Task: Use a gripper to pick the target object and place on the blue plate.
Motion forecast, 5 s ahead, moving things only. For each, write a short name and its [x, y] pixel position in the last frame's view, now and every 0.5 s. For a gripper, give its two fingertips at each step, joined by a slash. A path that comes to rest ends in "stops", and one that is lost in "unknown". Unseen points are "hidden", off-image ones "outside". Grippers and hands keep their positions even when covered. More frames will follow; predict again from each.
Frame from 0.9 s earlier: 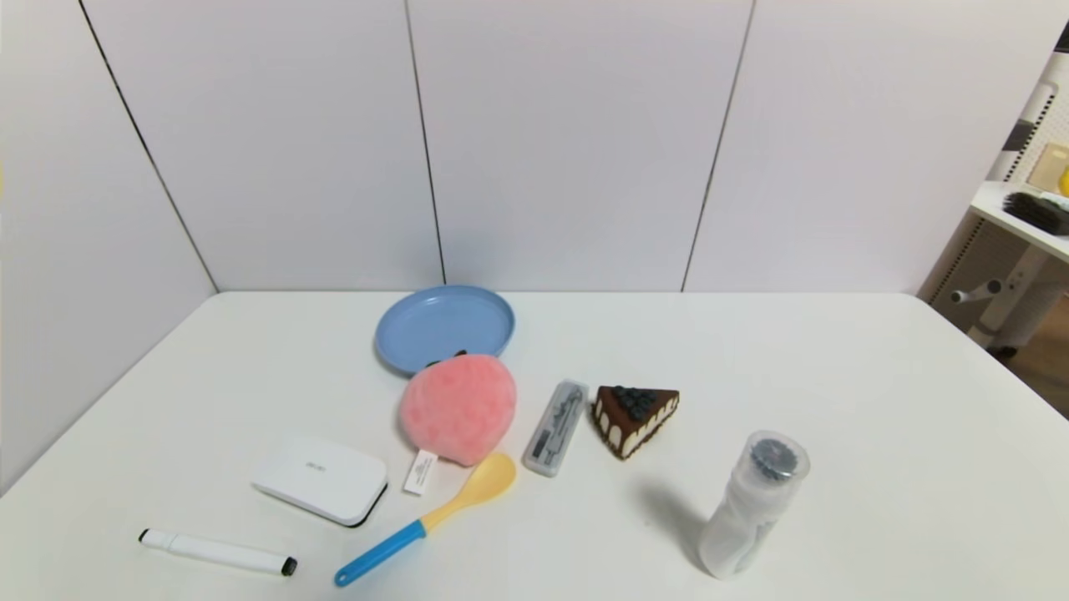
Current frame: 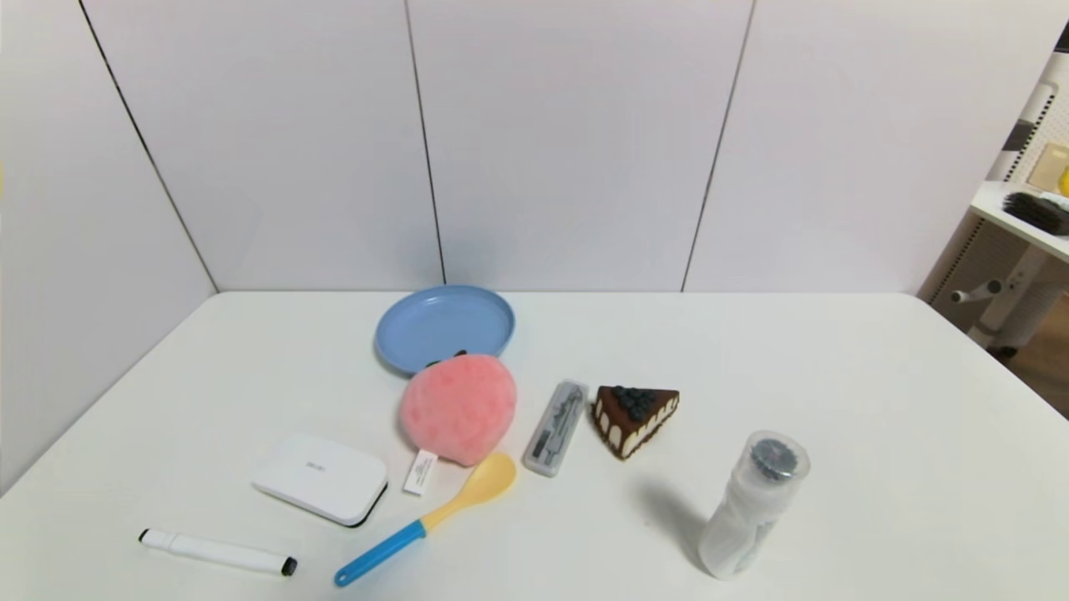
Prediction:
chocolate cake slice: [635, 417] [635, 417] [635, 417] [635, 417] [635, 417] [635, 417] [635, 417] [635, 417] [635, 418] [633, 415] [584, 356]
robot's left gripper: outside outside outside [171, 16]/[279, 43] [470, 159]/[541, 213] [557, 254]/[613, 320] [605, 301]/[659, 368] [617, 337]/[666, 401] [625, 360]/[672, 426] [625, 363]/[672, 426] [631, 376]/[655, 408]

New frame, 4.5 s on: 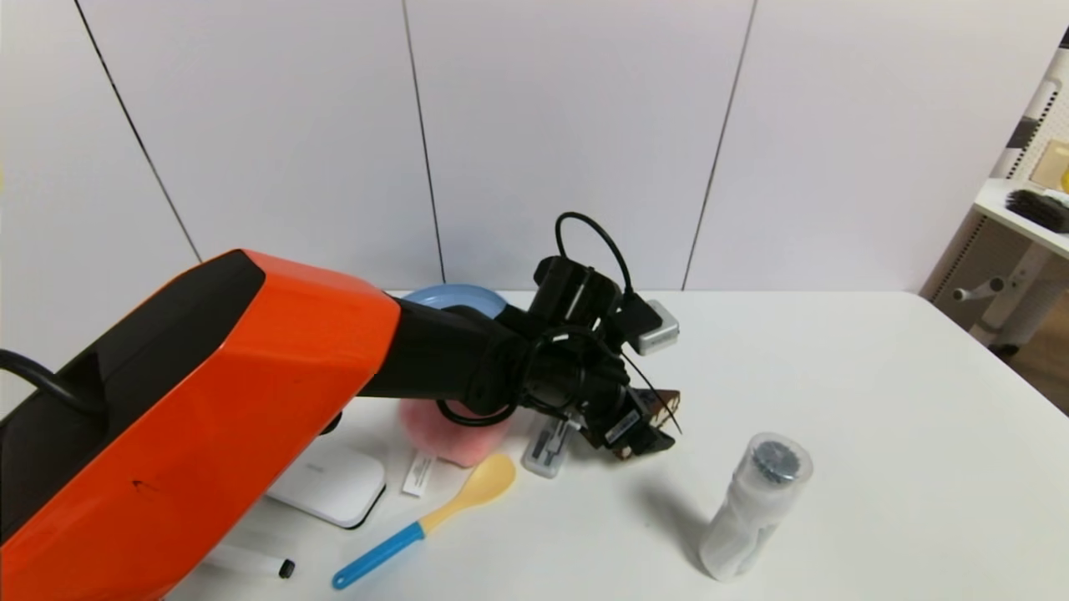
chocolate cake slice: [636, 419] [587, 360] [537, 301] [480, 251] [417, 254] [426, 306] [431, 334] stops
robot's left gripper: [625, 363]/[672, 427] [630, 376]/[655, 409] [623, 322]/[648, 350] [448, 214]/[475, 232] [406, 235]/[431, 249] [431, 288]/[456, 303] [430, 286]/[466, 311] [387, 207]/[439, 238] [185, 135]/[284, 174] [14, 333]/[140, 377] outside

